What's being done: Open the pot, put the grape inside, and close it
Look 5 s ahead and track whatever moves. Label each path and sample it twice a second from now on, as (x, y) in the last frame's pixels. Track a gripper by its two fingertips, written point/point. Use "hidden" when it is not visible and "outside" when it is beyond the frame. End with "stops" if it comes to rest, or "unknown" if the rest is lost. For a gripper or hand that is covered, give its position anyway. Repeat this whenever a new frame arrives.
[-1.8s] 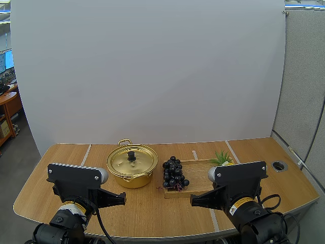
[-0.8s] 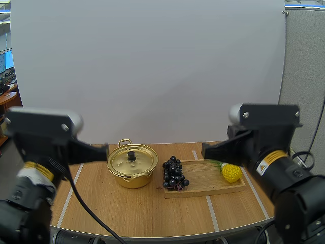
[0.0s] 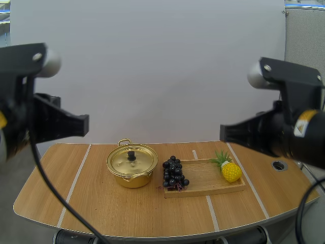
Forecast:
left gripper: (49, 108)/(52, 108) (91, 113)/(94, 113) (96, 130)/(106, 131) (88, 136)/(110, 142) (91, 139)/(116, 147) (108, 149)/(130, 157) (118, 147)/(136, 154) (120, 149)/(137, 156) (120, 152)/(138, 158) (123, 149)/(141, 155) (125, 154)/(141, 160)
right gripper: (259, 123)/(263, 123) (232, 136)/(235, 136) (223, 142)/(237, 141) (215, 143)/(247, 141) (213, 143)/(249, 141) (213, 143)/(249, 141) (212, 143)/(248, 141) stops

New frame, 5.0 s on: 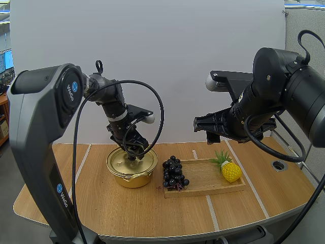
gold pot lid with black knob: (132, 160) (132, 160) (129, 154) (120, 117) (105, 43) (96, 4) hidden hidden hidden hidden hidden
left gripper: (125, 154)/(141, 160) (128, 158)/(138, 161) (126, 150)/(134, 153) (117, 113)/(124, 116) (101, 40)/(109, 43) (91, 0)/(100, 3) outside outside outside outside outside
right gripper: (210, 143)/(246, 141) (210, 143)/(246, 141) (210, 143)/(246, 141) (209, 143)/(245, 142) (207, 143)/(244, 142) (202, 145)/(237, 143) (191, 149)/(221, 148) (180, 153)/(206, 152) (172, 157)/(195, 156) (169, 164)/(191, 162) (165, 170)/(186, 168)

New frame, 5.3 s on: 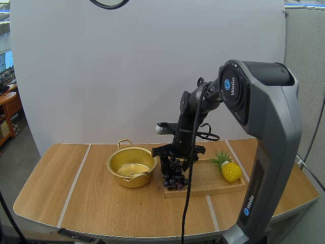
bunch of dark grapes: (174, 173) (174, 172) (176, 172) (159, 161) (142, 150) (132, 150) (131, 161) (132, 165) stops
right gripper: (164, 173)/(184, 171) (164, 176)/(183, 174) (169, 176)/(180, 174) (152, 165)/(163, 162) (135, 153)/(146, 150) (125, 153)/(136, 149) (126, 166)/(136, 161) (128, 170)/(138, 166) (126, 167)/(141, 161) (124, 144)/(144, 138) (132, 123)/(158, 116)

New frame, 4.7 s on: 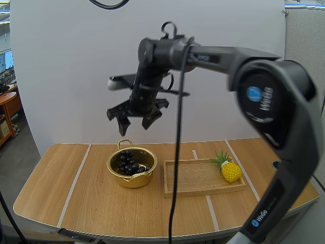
gold pot lid with black knob: hidden hidden hidden hidden hidden hidden hidden (92, 8) (109, 40) (119, 89) (125, 119)
left gripper: outside outside outside outside outside outside outside outside (105, 36)/(113, 39) (116, 84)/(123, 87) (122, 114)/(129, 117)
right gripper: (123, 135)/(145, 129) (138, 116)/(166, 108) (155, 111)/(187, 103) (177, 129)/(209, 120) (188, 125)/(221, 116) (187, 138)/(220, 128) (186, 150)/(219, 140) (186, 158)/(218, 147) stops

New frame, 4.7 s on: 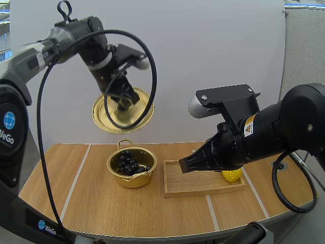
gold pot lid with black knob: (123, 110) (127, 125) (130, 140) (134, 155) (133, 156) (133, 158) stops
left gripper: (119, 105)/(127, 108) (123, 120)/(130, 123) (127, 136)/(134, 138) (131, 151)/(138, 154) (129, 153)/(139, 157) (127, 155)/(140, 160) (125, 157)/(141, 163) (119, 128)/(137, 135) (113, 100)/(133, 107) (84, 59)/(113, 69) (65, 70)/(101, 81)

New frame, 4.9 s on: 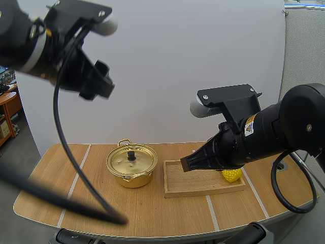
left gripper: (67, 62)/(104, 73) (55, 100)/(90, 112) (43, 116)/(74, 114) (42, 134)/(68, 126) (53, 135)/(69, 130) (59, 122)/(67, 120) (66, 136)/(70, 136) (78, 163)/(82, 164) (87, 183)/(90, 183) stops
right gripper: (188, 157)/(220, 146) (194, 153)/(226, 145) (210, 144)/(234, 138) (227, 133)/(241, 130) (237, 128)/(241, 127) (232, 128)/(235, 128) (229, 123)/(233, 123) (223, 153)/(226, 152) (219, 179)/(222, 179) (218, 185)/(221, 184) (218, 185)/(221, 184)

